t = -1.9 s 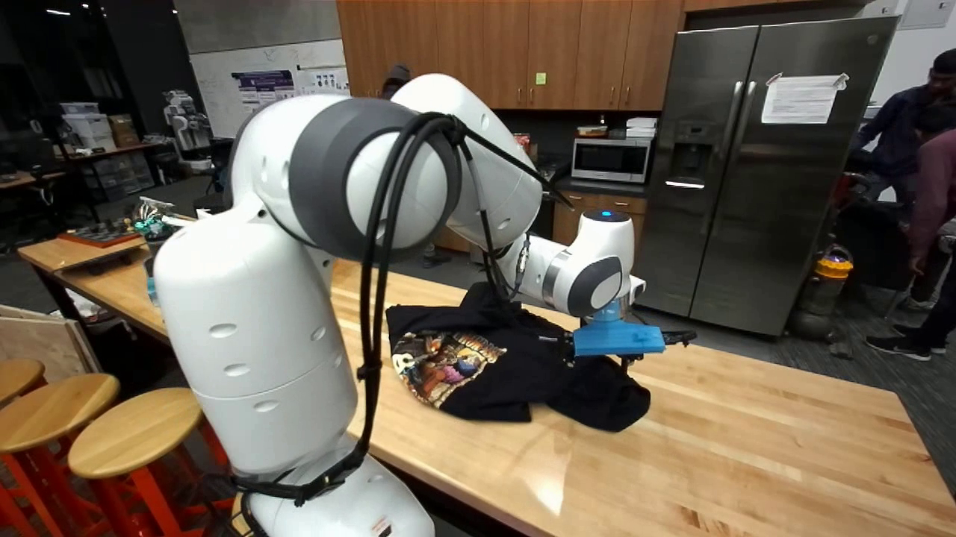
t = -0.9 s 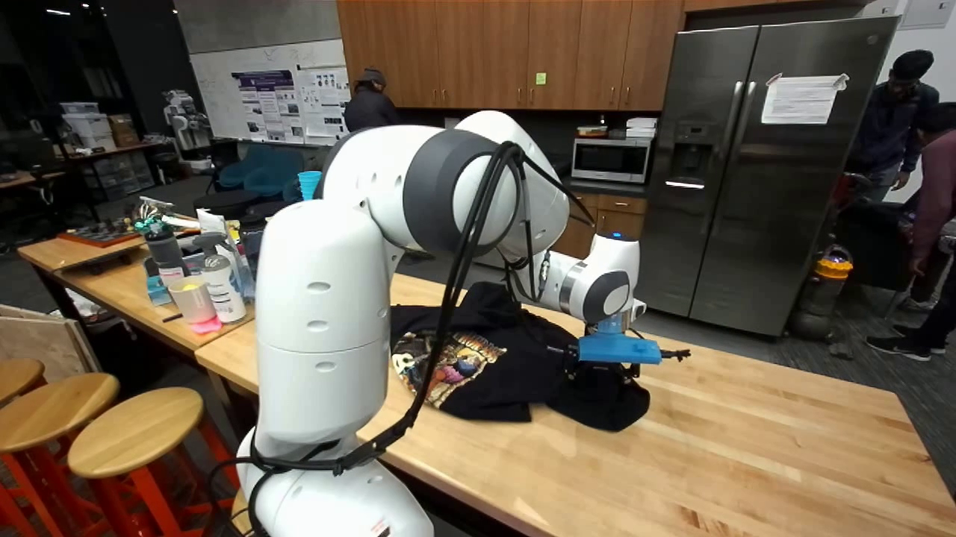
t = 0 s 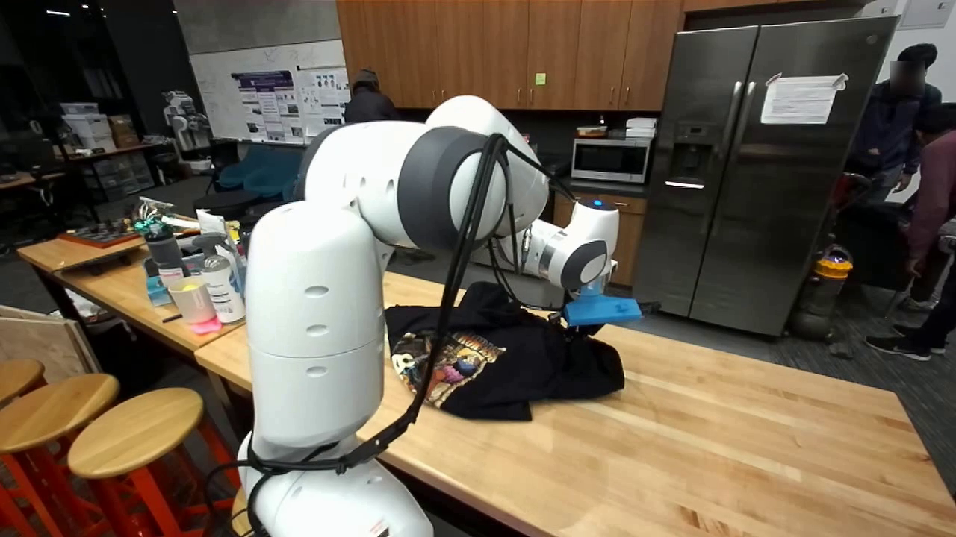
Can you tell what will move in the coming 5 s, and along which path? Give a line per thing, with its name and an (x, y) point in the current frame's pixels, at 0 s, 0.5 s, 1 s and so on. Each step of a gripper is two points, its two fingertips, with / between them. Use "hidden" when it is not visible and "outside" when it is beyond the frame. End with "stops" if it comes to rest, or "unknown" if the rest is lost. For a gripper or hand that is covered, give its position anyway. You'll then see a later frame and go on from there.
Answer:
black printed T-shirt: (497, 355) (481, 346) (464, 341) (446, 337) (441, 338) stops
gripper: (577, 347)/(571, 348) (526, 306)/(525, 306) (458, 268)/(457, 268) (384, 269)/(383, 270) (370, 292)/(370, 293) (367, 305)/(360, 316) (360, 290)/(347, 312) (351, 258)/(338, 284) (371, 224)/(359, 252) (395, 226)/(380, 253) (409, 255)/(391, 281)

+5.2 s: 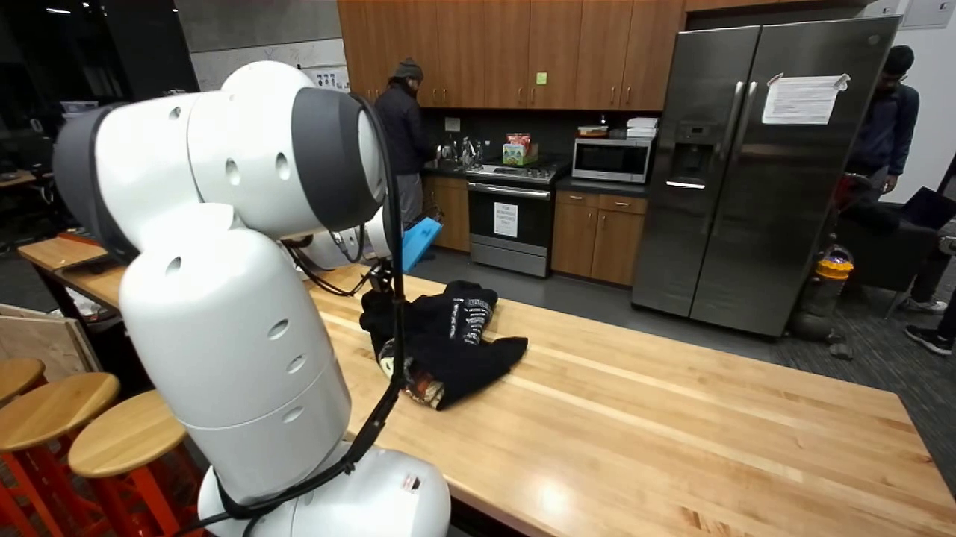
black printed T-shirt: (439, 342) (439, 342) (439, 342) (434, 338) (425, 332) (415, 326) (407, 322) (399, 320) stops
gripper: (412, 267)/(393, 293) (421, 290)/(399, 315) (423, 317)/(398, 338) (424, 331)/(398, 348) (420, 339)/(396, 352) (408, 326)/(392, 342) (380, 318)/(373, 335) (360, 276)/(355, 297) (343, 248)/(337, 274) (341, 261)/(325, 287) (368, 256)/(343, 280)

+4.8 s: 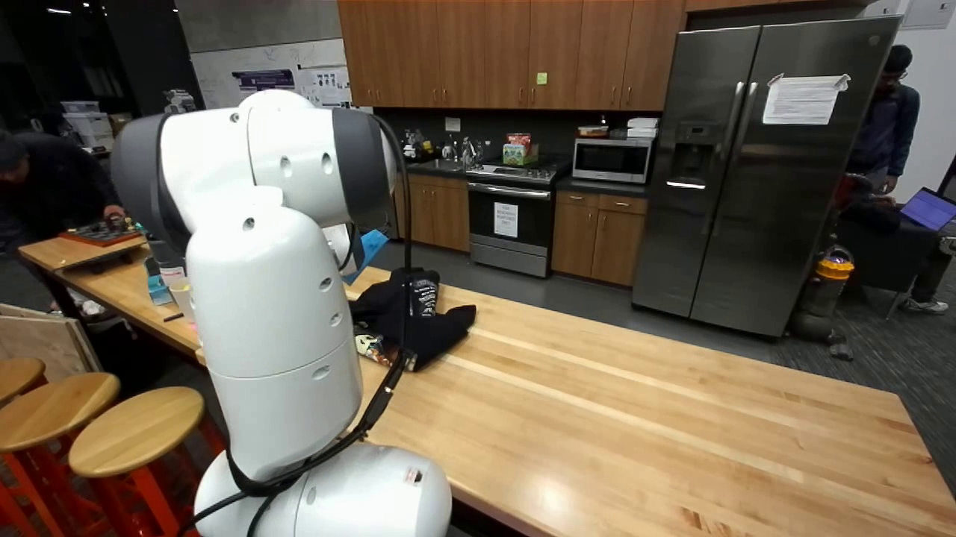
gripper: (353, 257)/(332, 281) (385, 265)/(358, 286) (399, 289)/(368, 308) (409, 303)/(377, 318) (420, 308)/(384, 321) (425, 305)/(390, 316) (411, 310)/(376, 315) (422, 310)/(387, 314) (428, 316)/(393, 319) (423, 322)/(388, 324) (423, 323)/(388, 325)

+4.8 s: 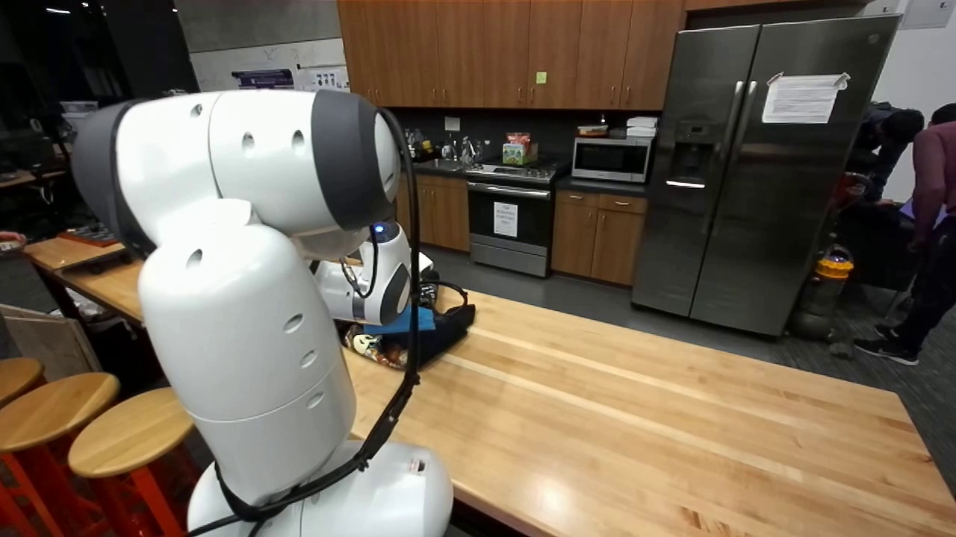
gripper: (423, 323)/(388, 325) (424, 311)/(390, 312) (449, 303)/(417, 294) (462, 324)/(431, 310) (427, 324)/(399, 305) (440, 327)/(415, 305) (443, 335)/(419, 312) (448, 342)/(425, 320) (447, 344)/(425, 322) (447, 342)/(432, 327) (434, 323)/(432, 321)

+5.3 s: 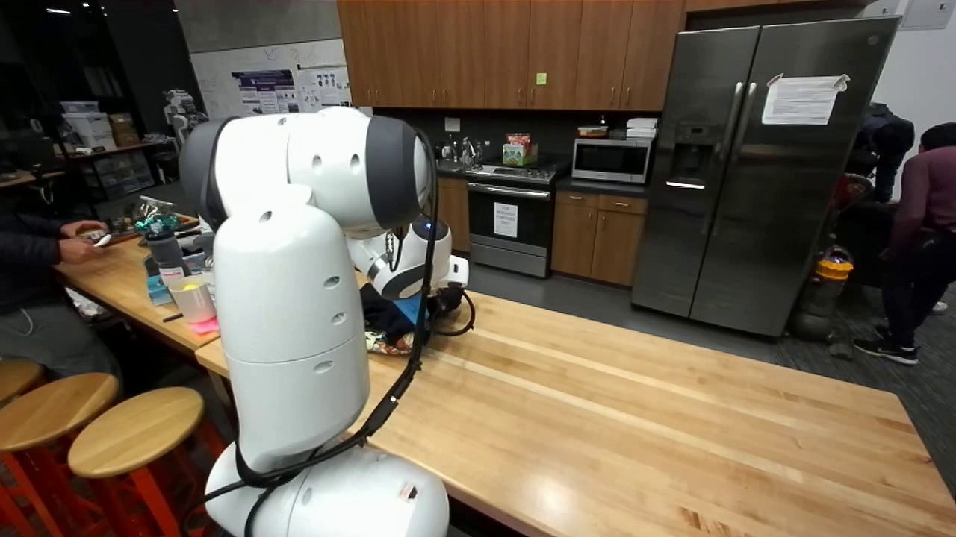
black printed T-shirt: (391, 312) (375, 304) (370, 300) (393, 307) (415, 313) (426, 315) (415, 313) (393, 317) stops
gripper: (428, 308)/(427, 307) (402, 273)/(401, 271) (383, 259)/(381, 258) (422, 263)/(420, 261) (461, 264)/(460, 263) (471, 264)/(469, 262) (422, 260)/(420, 259) (370, 273)/(368, 272) (355, 291)/(352, 290) (350, 310)/(331, 313) (352, 329)/(319, 337)

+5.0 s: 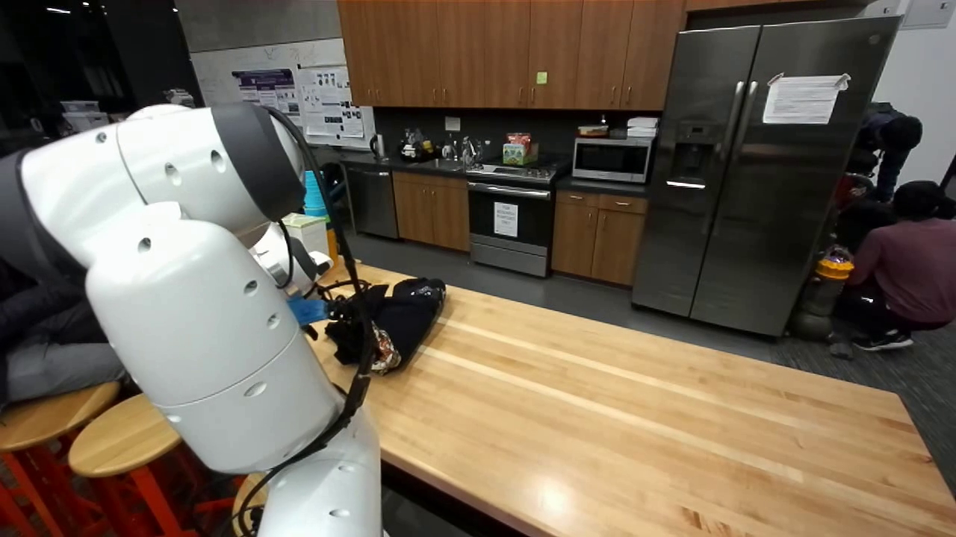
gripper: (352, 329)/(319, 337) (335, 335)/(302, 345) (324, 311)/(291, 321) (318, 267)/(284, 273) (346, 248)/(313, 251) (364, 264)/(331, 265) (377, 289)/(345, 287) (384, 307)/(352, 302) (383, 315)/(350, 310) (391, 319)/(360, 313) (404, 325)/(373, 319)

